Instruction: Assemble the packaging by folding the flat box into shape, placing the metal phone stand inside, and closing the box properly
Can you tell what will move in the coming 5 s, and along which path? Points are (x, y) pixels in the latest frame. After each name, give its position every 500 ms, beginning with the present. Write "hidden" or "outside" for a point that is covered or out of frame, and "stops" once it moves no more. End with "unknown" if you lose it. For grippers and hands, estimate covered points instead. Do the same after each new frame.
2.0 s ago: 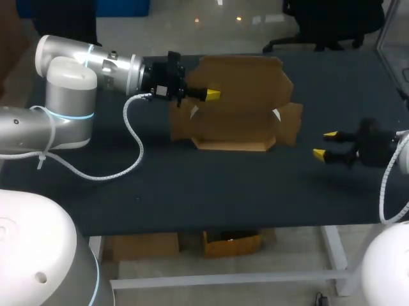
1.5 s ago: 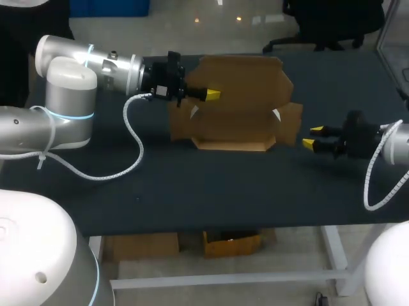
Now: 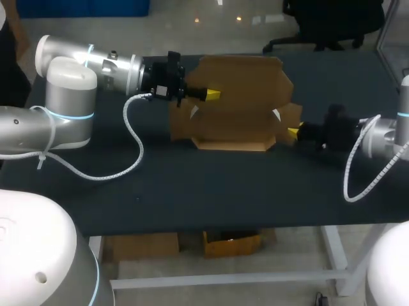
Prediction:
robot's right gripper: (294, 129) (293, 130) (291, 132) (290, 134) (289, 135) (287, 135) (284, 136) (282, 139) (277, 142) (285, 148) (298, 151)

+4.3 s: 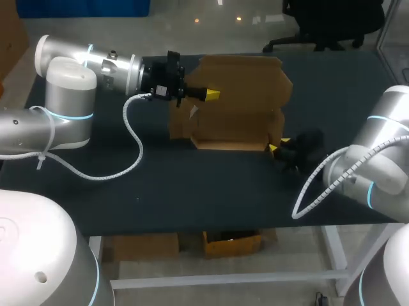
robot's right gripper: (280, 145) (295, 152) (300, 150) (307, 148) (318, 148) (320, 147) (324, 149) (322, 149) stops

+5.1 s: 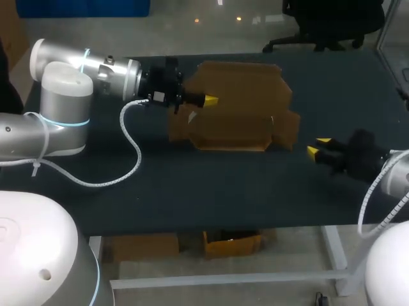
robot's right gripper: (318, 146) (311, 141) (301, 133) (294, 129) (291, 131) (286, 134) (280, 133) (277, 137) (275, 145) (271, 148) (265, 148)

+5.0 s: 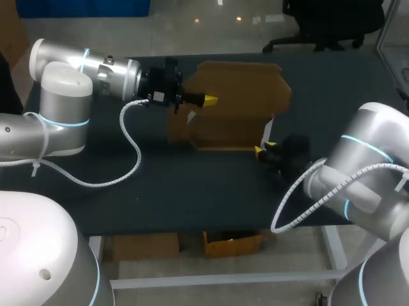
robot's right gripper: (265, 148) (270, 156) (276, 165) (288, 168) (296, 160) (296, 153) (291, 145) (285, 139) (278, 134) (274, 133) (271, 133)

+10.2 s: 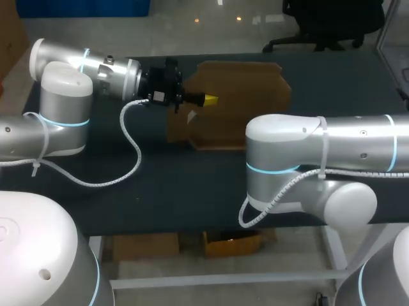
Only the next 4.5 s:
brown cardboard box: (230, 108) (230, 108) (230, 108) (230, 108) (230, 109) (232, 113) (231, 119) (235, 122) (238, 119) (240, 118)
robot's left gripper: (212, 98) (212, 98) (212, 98) (212, 98) (212, 98) (215, 97) (206, 92) (192, 93) (181, 96) (171, 95)
robot's right gripper: (269, 134) (269, 134) (270, 133) (270, 133) (269, 133) (268, 131) (270, 132) (273, 130) stops

